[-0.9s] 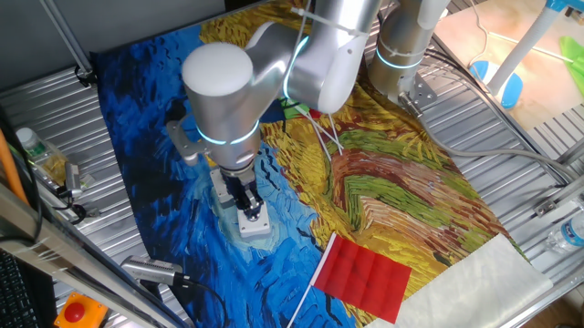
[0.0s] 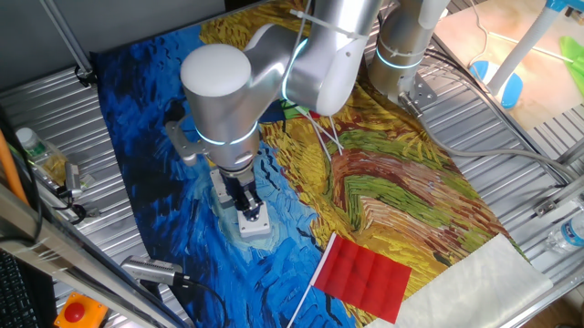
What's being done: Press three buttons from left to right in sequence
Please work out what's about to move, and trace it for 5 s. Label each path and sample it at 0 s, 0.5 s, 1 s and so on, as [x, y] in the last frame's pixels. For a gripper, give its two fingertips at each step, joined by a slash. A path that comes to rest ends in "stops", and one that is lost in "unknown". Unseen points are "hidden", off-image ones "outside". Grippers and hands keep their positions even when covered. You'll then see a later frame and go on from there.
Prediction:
black robot gripper: [250, 218]/[255, 216] [251, 218]/[255, 217] [252, 219]/[256, 217] [252, 219]/[256, 217] [252, 219]/[256, 217] [252, 219]/[257, 217] [256, 220]/[260, 218] [265, 225]/[270, 223] [268, 228]/[272, 227] stops

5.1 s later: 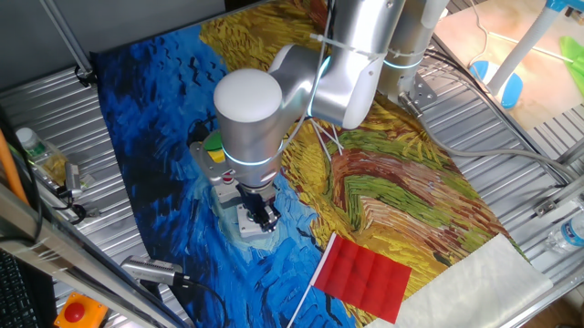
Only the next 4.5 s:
black robot gripper: [267, 230]/[272, 228] [267, 230]/[272, 228] [267, 230]/[272, 228] [265, 223]/[270, 221] [263, 208]/[267, 206] [261, 198]/[266, 197] [257, 193]/[261, 191] [257, 189]/[262, 187] [260, 185]/[264, 182] [261, 182]/[266, 179]

